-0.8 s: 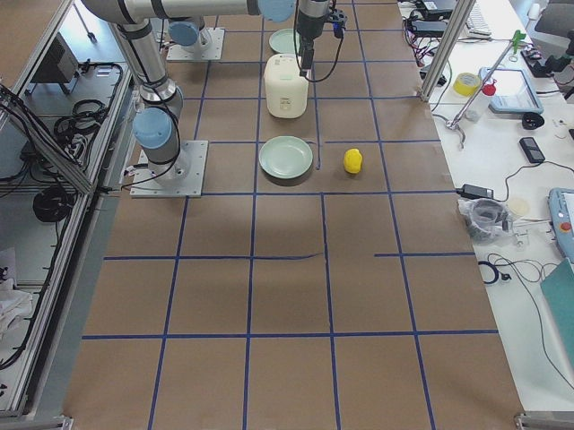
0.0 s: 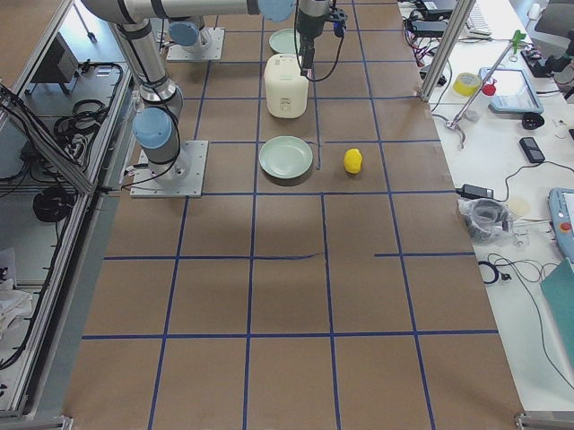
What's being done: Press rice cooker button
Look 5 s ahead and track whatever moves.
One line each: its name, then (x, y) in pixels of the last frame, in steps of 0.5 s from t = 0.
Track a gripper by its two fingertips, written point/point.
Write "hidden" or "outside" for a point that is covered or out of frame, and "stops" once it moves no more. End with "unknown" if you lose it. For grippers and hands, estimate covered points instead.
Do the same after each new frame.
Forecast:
black robot gripper: (304, 76)/(304, 74) (307, 76)/(307, 74) (309, 76)/(309, 74) (308, 75)/(308, 74) (303, 74)/(303, 72) (298, 73)/(298, 72) (292, 73)/(292, 71) (286, 73)/(286, 71) (282, 76)/(282, 74) stops

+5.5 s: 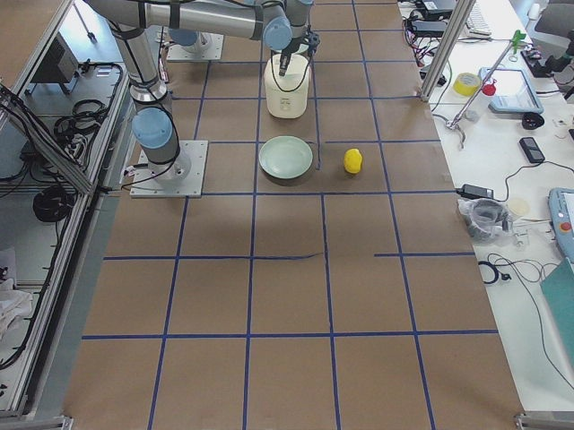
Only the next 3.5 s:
cream rice cooker: (286, 86) (286, 85) (286, 81) (286, 77) stops
black robot gripper: (282, 76)/(282, 74) (291, 70)/(291, 68) (297, 72)/(297, 70) (305, 75)/(305, 73) (311, 77)/(311, 76) (309, 79)/(309, 77) stops

